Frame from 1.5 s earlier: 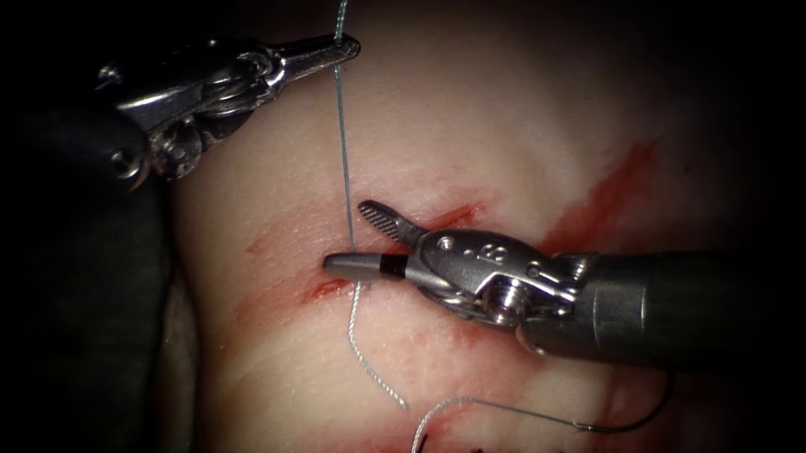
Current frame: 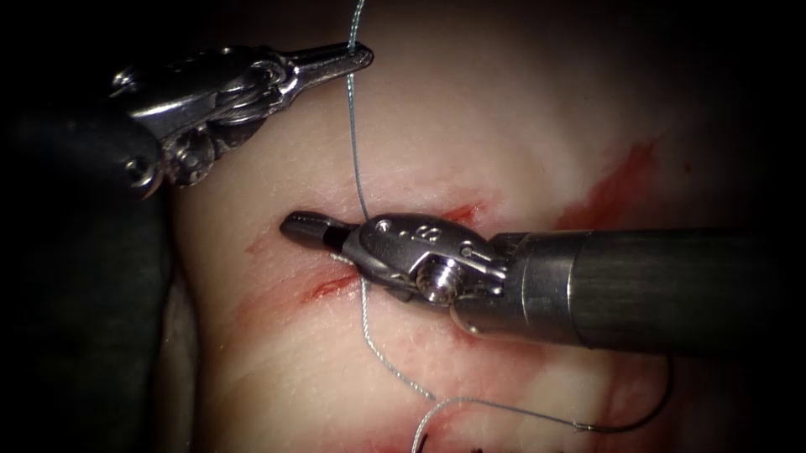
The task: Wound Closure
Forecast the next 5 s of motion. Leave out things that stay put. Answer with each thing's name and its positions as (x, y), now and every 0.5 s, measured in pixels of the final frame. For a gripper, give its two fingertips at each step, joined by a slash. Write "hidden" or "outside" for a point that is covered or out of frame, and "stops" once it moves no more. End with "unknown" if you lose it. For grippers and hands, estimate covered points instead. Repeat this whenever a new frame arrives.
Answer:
long teal suture thread: (356, 128) (386, 110) (416, 93) (433, 87) (428, 101) (424, 114) stops
short teal suture thread: (384, 355) (384, 355) (384, 355) (384, 355) (384, 355) (384, 355) (384, 355) (386, 354) (387, 323) (378, 249) (371, 200)
left gripper: (371, 53)/(371, 60) (361, 80)/(380, 101) (350, 108)/(388, 142) (354, 139)/(390, 191) (378, 177)/(381, 253) (402, 214)/(372, 315) (423, 281)/(385, 365) (436, 357)/(411, 397) (427, 336)/(422, 348) (410, 243)/(408, 256) (402, 194)/(401, 208)
right gripper: (285, 219)/(281, 228) (376, 260)/(368, 290) (467, 300)/(454, 353) (535, 327)/(522, 393) (571, 334)/(562, 399) (606, 341)/(602, 405) (620, 344)/(619, 408) (621, 344)/(620, 408) (597, 339)/(593, 403) (512, 311)/(499, 373) (412, 252)/(387, 312)

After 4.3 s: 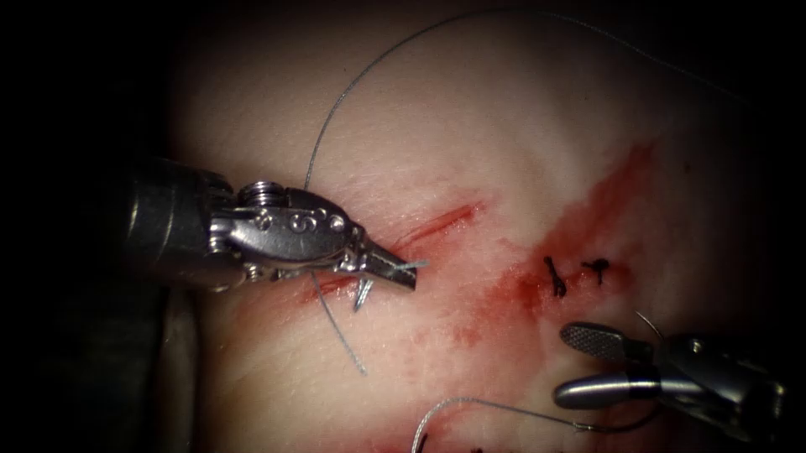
short teal suture thread: (383, 279) (370, 204) (371, 194) (375, 190) (375, 187) (375, 185) (375, 181) (375, 177) (375, 175) (375, 174) (339, 170)
left gripper: (417, 273)/(414, 286) (401, 199)/(399, 213) (403, 186)/(403, 200) (408, 181)/(408, 195) (408, 178)/(408, 191) (408, 174)/(408, 188) (408, 169)/(408, 183) (407, 163)/(407, 177) (407, 161)/(407, 175) (408, 161)/(408, 175) (374, 158)/(373, 171)
right gripper: (562, 332)/(554, 395) (438, 278)/(417, 341) (373, 213)/(343, 268) (368, 205)/(329, 245) (349, 199)/(307, 238) (330, 193)/(286, 230) (319, 189)/(276, 227) (314, 188)/(274, 228) (304, 191)/(275, 222) (293, 197)/(280, 213) (361, 216)/(356, 225)

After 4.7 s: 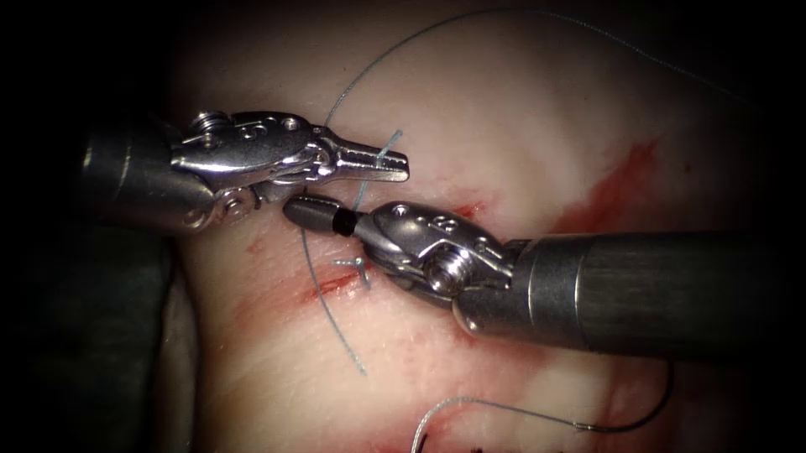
short teal suture thread: (374, 174) (316, 168) (260, 171) (233, 142) (253, 130) (283, 123) (312, 117) (297, 149) (281, 182) (266, 214) (265, 213)
left gripper: (408, 161)/(408, 175) (351, 156)/(350, 169) (291, 158)/(290, 169) (253, 126)/(275, 186) (266, 115)/(289, 194) (290, 111)/(306, 198) (314, 107)/(324, 203) (292, 143)/(298, 235) (271, 178)/(273, 267) (249, 214)/(248, 299) (266, 107)/(275, 216)
right gripper: (290, 200)/(283, 209) (409, 226)/(404, 235) (508, 228)/(487, 272) (522, 232)/(497, 283) (519, 236)/(493, 289) (515, 240)/(489, 295) (511, 244)/(485, 301) (515, 245)/(488, 301) (518, 245)/(492, 301) (521, 245)/(495, 301) (578, 209)/(557, 264)

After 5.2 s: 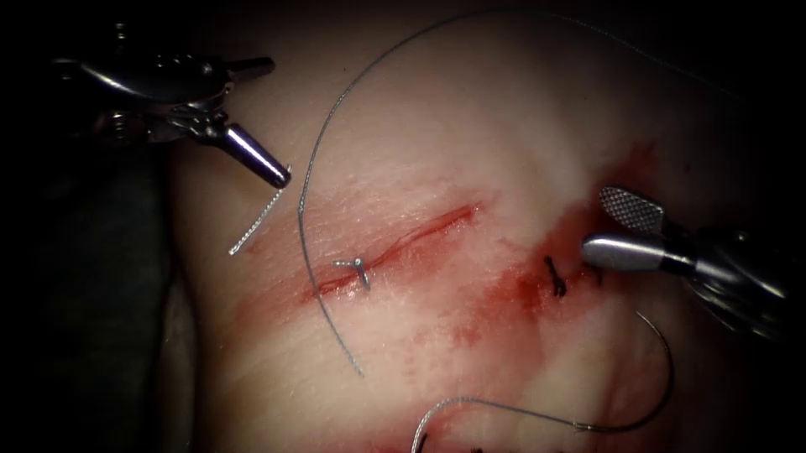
curved suture needle: (642, 383) (642, 383) (642, 383) (642, 383) (642, 383) (642, 383) (642, 384) (630, 379) (558, 318) (449, 201) (433, 170)
left gripper: (273, 64)/(286, 182) (424, 186)/(421, 285) (540, 265)/(520, 346) (603, 279)/(563, 348) (666, 293)/(607, 349) (688, 303)/(643, 347) (668, 324)/(647, 343) (650, 320)/(642, 332) (563, 261)/(558, 276) (433, 194)/(434, 206) (449, 224)/(450, 233)
right gripper: (601, 195)/(582, 249) (645, 179)/(626, 226) (672, 168)/(654, 212) (675, 168)/(657, 212) (678, 167)/(660, 211) (677, 169)/(659, 212) (677, 169)/(658, 214) (680, 165)/(661, 210) (684, 141)/(666, 184) (647, 124)/(627, 167) (563, 165)/(542, 218)

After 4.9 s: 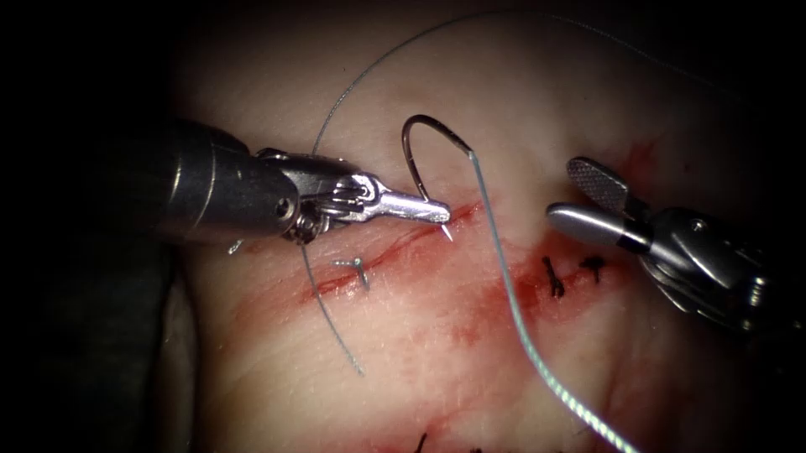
curved suture needle: (429, 157) (446, 219) (460, 285) (463, 295) (461, 299) (507, 252) (513, 192) (506, 131) (448, 140) (461, 161) (443, 154)
left gripper: (447, 209)/(448, 218) (458, 287)/(456, 294) (464, 358)/(460, 364) (465, 366)/(462, 373) (467, 354)/(463, 365) (397, 192)/(343, 217) (398, 205)/(360, 227) (421, 272)/(421, 287) (450, 331)/(453, 344) (452, 292)/(458, 307) (437, 279)/(445, 294)
right gripper: (569, 165)/(548, 213) (540, 167)/(520, 239) (500, 171)/(482, 251) (474, 186)/(458, 246) (455, 214)/(447, 244) (500, 175)/(496, 196) (508, 118)/(504, 140) (501, 62)/(497, 86) (475, 87)/(466, 108) (474, 118)/(466, 140) (455, 116)/(445, 137)

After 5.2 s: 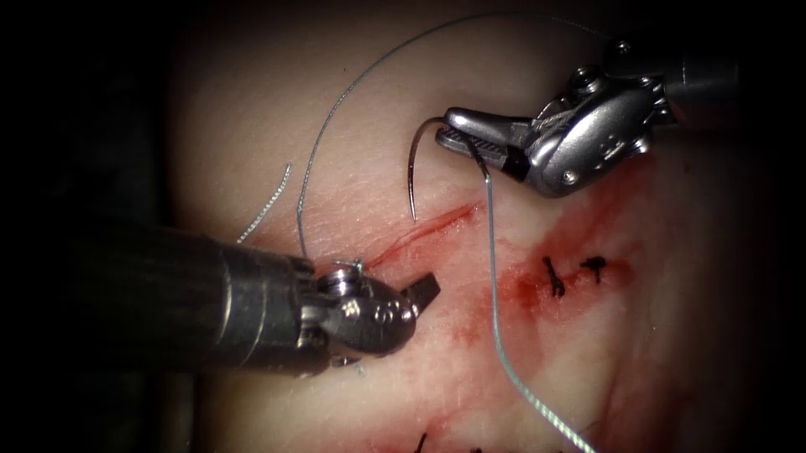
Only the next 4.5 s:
curved suture needle: (436, 151) (426, 159) (416, 168) (415, 181) (419, 198) (419, 214) (408, 216) (407, 220) (388, 198) (394, 209)
left gripper: (431, 274)/(440, 289) (425, 285)/(433, 300) (420, 295)/(426, 310) (417, 297)/(422, 312) (414, 292)/(421, 307) (417, 299)/(423, 315) (418, 317)/(423, 331) stops
right gripper: (447, 115)/(437, 136) (433, 129)/(424, 149) (420, 143)/(412, 162) (416, 159)/(409, 179) (419, 177)/(413, 198) (417, 190)/(411, 210) (394, 171)/(392, 193) (389, 167)/(389, 190) (369, 133)/(366, 155) (369, 145)/(370, 166)

